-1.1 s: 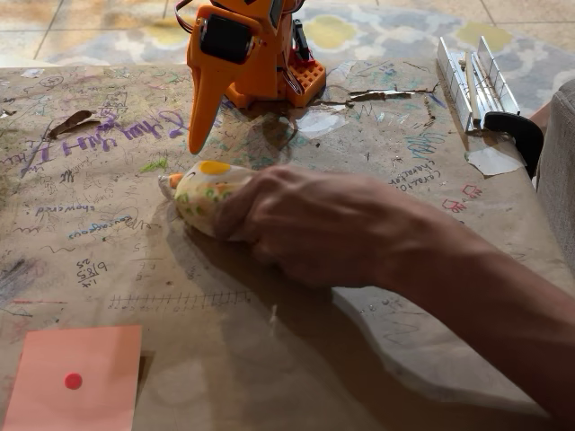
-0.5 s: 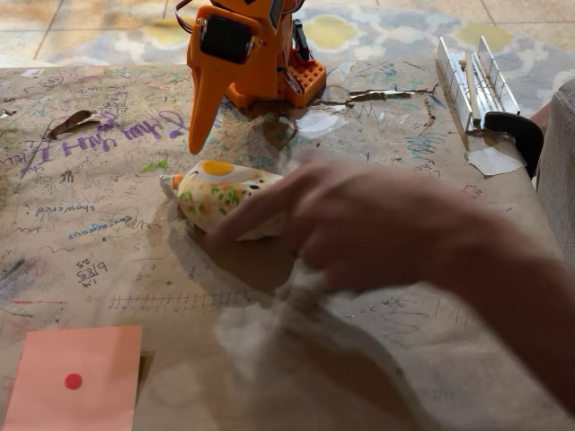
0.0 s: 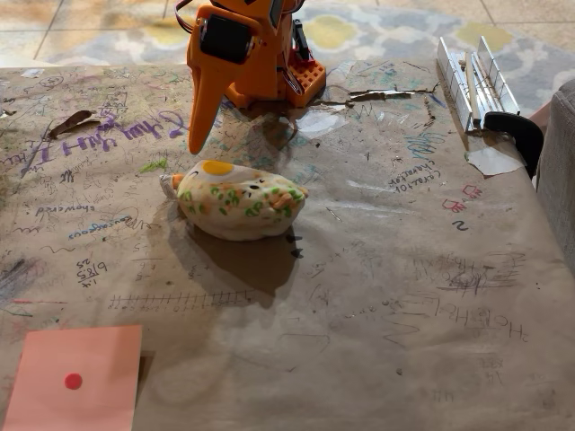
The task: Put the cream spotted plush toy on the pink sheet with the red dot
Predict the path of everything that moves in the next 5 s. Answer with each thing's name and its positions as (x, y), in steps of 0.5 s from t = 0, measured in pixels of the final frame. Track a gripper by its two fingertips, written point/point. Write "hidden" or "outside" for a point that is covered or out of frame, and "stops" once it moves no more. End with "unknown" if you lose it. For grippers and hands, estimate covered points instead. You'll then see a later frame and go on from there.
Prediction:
gripper: (192, 168)/(192, 168) (195, 169)/(195, 169) (233, 107)/(281, 117) (183, 138)/(240, 154) (196, 205)/(252, 223) (202, 229)/(205, 231) outside outside outside outside outside

